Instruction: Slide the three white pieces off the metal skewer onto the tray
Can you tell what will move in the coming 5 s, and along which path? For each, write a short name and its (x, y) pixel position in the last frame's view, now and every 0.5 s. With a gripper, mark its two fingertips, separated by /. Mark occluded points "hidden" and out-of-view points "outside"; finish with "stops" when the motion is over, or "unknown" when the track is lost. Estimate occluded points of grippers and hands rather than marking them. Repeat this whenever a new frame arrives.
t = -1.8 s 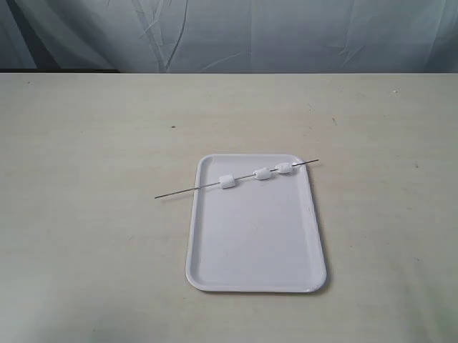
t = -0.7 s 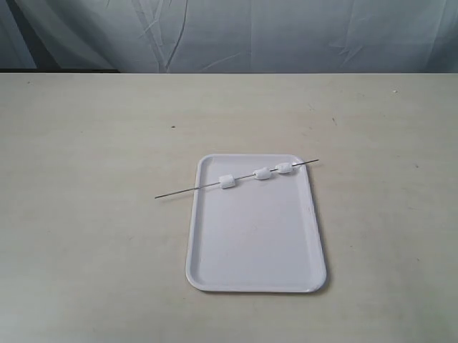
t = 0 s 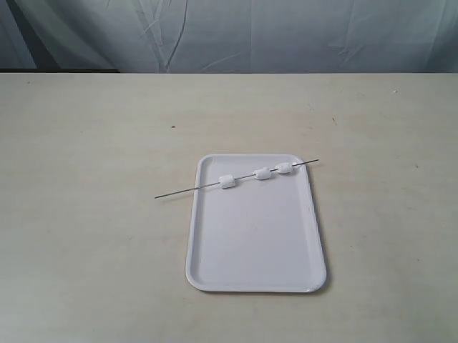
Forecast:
metal skewer: (237, 179) (237, 179) (237, 179) (237, 179) (237, 179) (237, 179) (239, 183) (239, 179) (236, 169) (226, 172) (214, 177)
white marshmallow: (284, 168) (284, 168) (284, 168) (284, 168) (284, 168) (284, 168) (285, 168) (286, 160) (285, 148) (271, 161) (253, 174)
white marshmallow: (263, 174) (263, 174) (263, 174) (263, 174) (263, 174) (263, 174) (265, 175) (266, 168) (266, 156) (252, 166) (236, 176)
white marshmallow: (227, 182) (227, 182) (227, 182) (227, 182) (227, 182) (227, 182) (231, 187) (232, 184) (230, 172) (215, 175) (203, 178)
robot's left gripper: outside outside (80, 40)/(80, 40) (149, 160)/(161, 180) (159, 182)/(169, 202) (165, 191)/(174, 210) (181, 210)/(185, 219) (184, 214)/(184, 215) (181, 190)/(182, 191) (161, 195)/(162, 196) (152, 182)/(153, 183)
robot's right gripper: outside outside outside (377, 119)/(399, 122) (363, 155)/(383, 155) (361, 157)/(381, 157) (361, 157)/(381, 157) (356, 148)/(375, 149) (301, 145)/(327, 158) (259, 139)/(277, 161) (264, 176)/(284, 196)

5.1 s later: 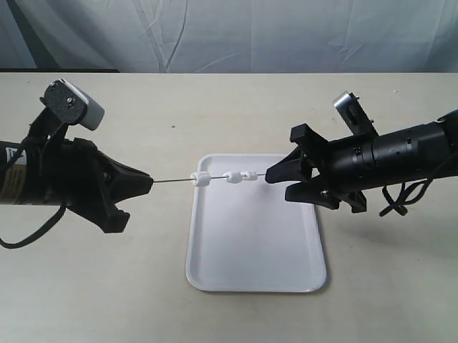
metal skewer: (211, 178) (217, 183) (219, 187) (225, 190) (227, 194) (226, 204) (221, 223) (218, 227) (218, 208) (213, 206) (210, 208)
white marshmallow: (249, 176) (257, 182) hidden hidden hidden hidden hidden (247, 158) (244, 141) (239, 137) (234, 137)
white marshmallow: (233, 177) (240, 183) (242, 187) (248, 189) (250, 190) (247, 189) (241, 187) (235, 179) (232, 163) (227, 160) (221, 161)
white marshmallow: (201, 179) (206, 184) (210, 188) (216, 191) (219, 196) (220, 205) (221, 219) (220, 222) (218, 208) (212, 207) (209, 210)
robot's left gripper: (152, 182)/(153, 183) (157, 186)/(157, 187) (158, 187)/(159, 188) (166, 194)/(167, 195) (167, 204)/(168, 205) (173, 224)/(174, 225) (171, 224)/(174, 227) (174, 239)/(187, 251) (183, 270)/(194, 279) (183, 280)/(195, 289) (191, 289)/(194, 291)
robot's right gripper: (264, 175)/(283, 194) (260, 175)/(277, 198) (245, 195)/(256, 210) (243, 183)/(254, 197) (243, 183)/(254, 198) (242, 185)/(250, 195) (241, 183)/(248, 191) (232, 179)/(235, 183) (230, 161)/(232, 164) (222, 160)/(224, 163) (218, 163)/(220, 166)

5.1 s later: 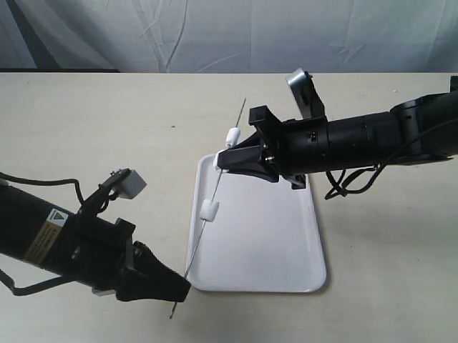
metal skewer: (209, 208) (217, 204) (214, 198) (203, 190) (203, 199) (199, 209) (201, 214) (201, 206) (202, 193) (200, 198) (197, 213)
white marshmallow: (233, 137) hidden hidden hidden (230, 126) (228, 139) (228, 149) (225, 145) (223, 134) (224, 135) (225, 141)
white marshmallow: (220, 161) (232, 165) (229, 160) (217, 150) (218, 157) (213, 169) (217, 171) (217, 163) (216, 151) (216, 155) (213, 168)
white marshmallow: (209, 210) (215, 211) (210, 207) (200, 200) (200, 206) (196, 217) (198, 221) (199, 213) (199, 201) (198, 204) (196, 217)
robot's left gripper: (191, 291)/(192, 292) (188, 287)/(189, 288) (183, 280)/(184, 281) (178, 274)/(179, 274) (178, 279)/(179, 279) (174, 292)/(175, 292) (173, 300)/(174, 301) (176, 290)/(176, 291) (178, 276)/(179, 277) (177, 279)/(178, 280) (174, 296)/(175, 296)
robot's right gripper: (215, 164)/(218, 166) (209, 158)/(222, 172) (204, 136)/(220, 151) (207, 129)/(223, 144) (218, 133)/(227, 141) (223, 133)/(232, 141) (222, 131)/(239, 144) (215, 133)/(228, 144) (212, 133)/(224, 144) (217, 137)/(222, 141) (219, 143)/(223, 146)

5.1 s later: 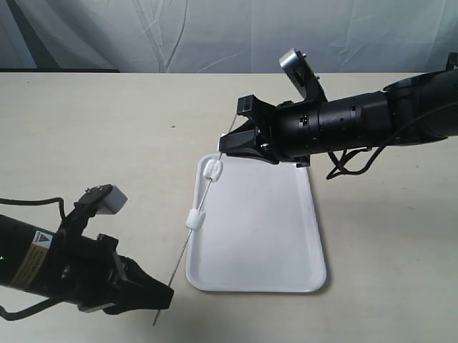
metal skewer: (196, 217) (186, 242) (182, 232) (189, 194) (204, 178) (211, 176) (205, 174) (196, 200) (184, 232) (187, 249) (192, 199)
white marshmallow: (225, 142) (225, 132) hidden hidden (230, 203) stops
white marshmallow: (213, 170) (197, 204) (187, 214) (192, 179) (207, 163) (214, 160) (208, 152) (206, 135) (207, 116) (243, 101) (264, 195)
white marshmallow: (195, 219) (183, 247) (179, 240) (188, 200) (203, 184) (210, 181) (204, 182) (194, 206) (182, 234) (182, 261) (189, 205)
robot's left gripper: (173, 301)/(173, 302) outside (161, 331)/(162, 331) (170, 262)/(171, 262) (194, 258)/(195, 258) (198, 262)/(199, 262) (196, 269)/(197, 269) (180, 319)/(180, 320) (173, 342)/outside outside (186, 294)/(187, 294)
robot's right gripper: (220, 143)/(224, 146) (223, 110)/(227, 113) (246, 151)/(251, 153) (234, 179)/(251, 188) (204, 152)/(220, 167) (209, 155)/(215, 161) (203, 142)/(206, 144) (206, 134)/(209, 136) (206, 106)/(209, 108) (228, 66)/(231, 67) (261, 196)/(264, 197)

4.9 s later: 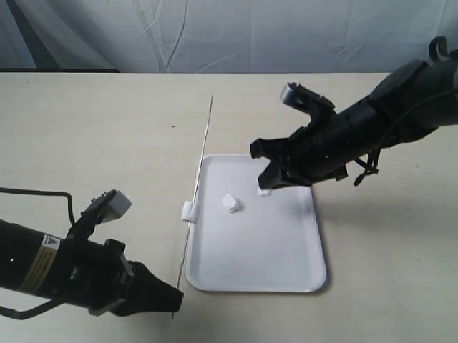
metal skewer: (192, 207) (194, 171) (205, 160) (213, 162) (208, 166) (188, 223) (183, 226) (198, 187) (209, 191) (217, 217) (221, 224)
white marshmallow: (264, 187) (268, 220) (275, 219) stops
white marshmallow: (190, 212) (192, 179) (202, 169) (211, 171) (209, 159) (210, 113) (247, 158) (245, 205) (244, 220) stops
robot's left gripper: (183, 305)/(184, 305) (176, 260)/(177, 260) (198, 257)/(199, 257) (203, 259)/(204, 260) (201, 266)/(202, 266) (175, 339)/(176, 339) (175, 325)/(176, 325) (197, 242)/(198, 242) (212, 280)/(213, 279) (211, 290)/(217, 287) (201, 270)/(214, 259)
robot's right gripper: (259, 184)/(262, 185) (238, 209)/(258, 215) (198, 173)/(212, 182) (198, 165)/(205, 170) (197, 154)/(204, 159) (198, 95)/(205, 99) (239, 166)/(248, 167) (242, 203)/(263, 205) (243, 180)/(265, 181) (242, 184)/(264, 185) (242, 167)/(264, 167)

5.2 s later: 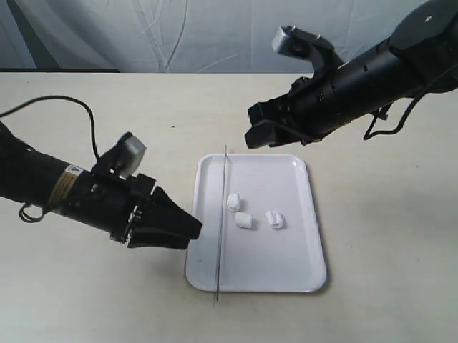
robot's left gripper: (191, 240)/(203, 230) (165, 160)/(168, 190) outside outside outside outside outside outside outside outside outside
robot's right gripper: (245, 139)/(267, 139) (261, 52)/(286, 50) outside outside outside outside outside outside outside stops

